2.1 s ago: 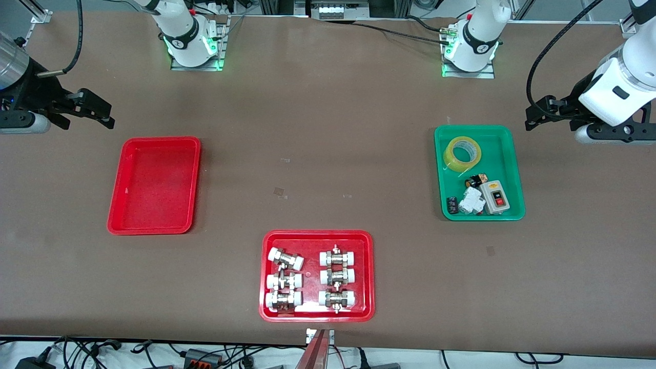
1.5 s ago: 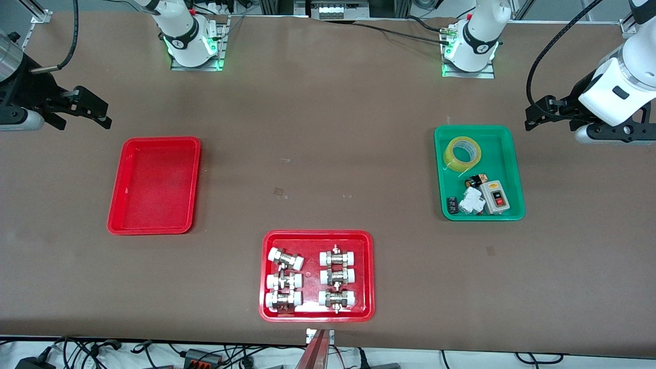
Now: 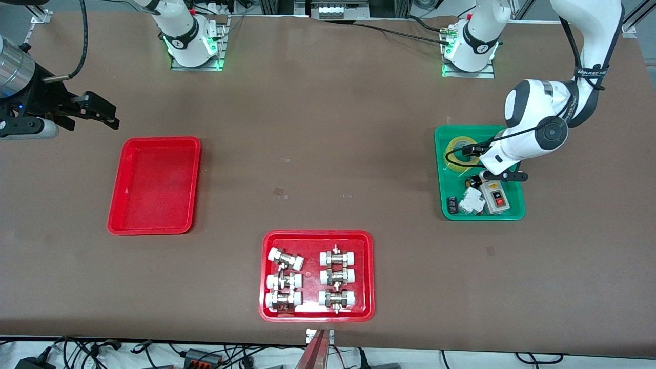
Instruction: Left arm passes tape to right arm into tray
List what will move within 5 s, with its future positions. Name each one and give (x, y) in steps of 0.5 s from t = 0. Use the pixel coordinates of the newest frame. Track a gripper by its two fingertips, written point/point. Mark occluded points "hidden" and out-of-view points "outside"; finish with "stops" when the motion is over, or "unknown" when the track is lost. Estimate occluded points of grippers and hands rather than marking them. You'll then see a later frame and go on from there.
yellow tape roll: (462, 154) (462, 154) (461, 154) (460, 153) (466, 152) (473, 150) (449, 142) (382, 143) (332, 167) (312, 173) (307, 175)
robot's left gripper: (466, 155)/(492, 156) (462, 153)/(487, 154) (464, 153)/(483, 154) (471, 154)/(477, 155) (476, 151)/(482, 152) (493, 154)/(499, 155) (466, 144)/(473, 146) (395, 143)/(402, 144) (338, 171)/(345, 173) (320, 175)/(327, 175) (314, 175)/(320, 174)
robot's right gripper: (75, 127)/(115, 126) (75, 126)/(115, 125) (75, 126)/(115, 125) (75, 126)/(115, 125) (75, 126)/(115, 125) (74, 126)/(115, 125) (73, 124)/(113, 123) (84, 120)/(124, 118) (156, 127)/(182, 120) (199, 147)/(217, 139) (249, 173)/(266, 162)

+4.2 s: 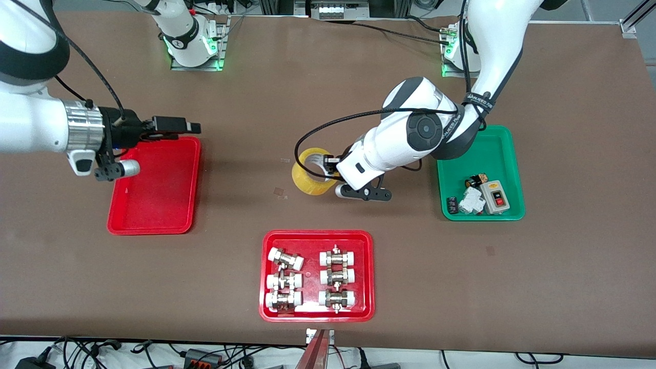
yellow tape roll: (315, 171) (310, 174) (304, 176) (300, 179) (297, 180) (295, 181) (285, 180) (233, 174) (181, 167) (165, 170) (156, 176)
robot's left gripper: (329, 171)/(336, 172) (316, 175)/(322, 175) (314, 175)/(320, 174) (314, 175)/(320, 175) (314, 176)/(321, 175) (311, 177)/(324, 176) (327, 186)/(358, 185) (380, 173)/(413, 179) (449, 151)/(484, 161) (490, 149)/(526, 156) (502, 153)/(541, 159)
robot's right gripper: (178, 134)/(199, 128) (223, 160)/(241, 151) (262, 177)/(281, 167) (278, 182)/(298, 172) (283, 183)/(295, 177) (283, 184)/(294, 178) (269, 182)/(280, 177) (194, 172)/(201, 165) (158, 171)/(163, 164) (157, 173)/(161, 166) (144, 183)/(154, 168)

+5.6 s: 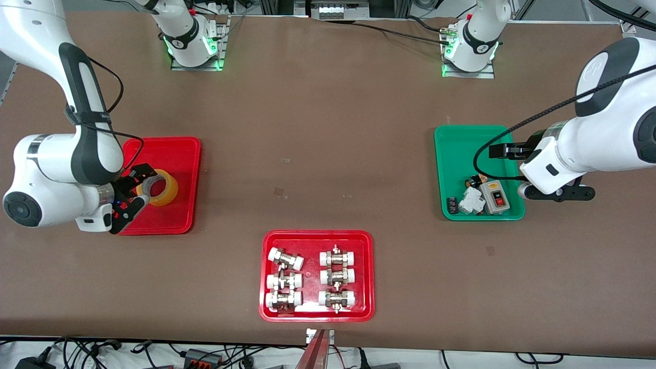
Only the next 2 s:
robot's left gripper: (493, 154)/(531, 154) (492, 153)/(529, 152) (496, 151)/(533, 149) (527, 155)/(567, 150) (534, 146)/(573, 140)
robot's right gripper: (133, 193)/(152, 173) (113, 174)/(146, 163) (89, 135)/(128, 132) (82, 127)/(122, 125) (65, 133)/(107, 132)

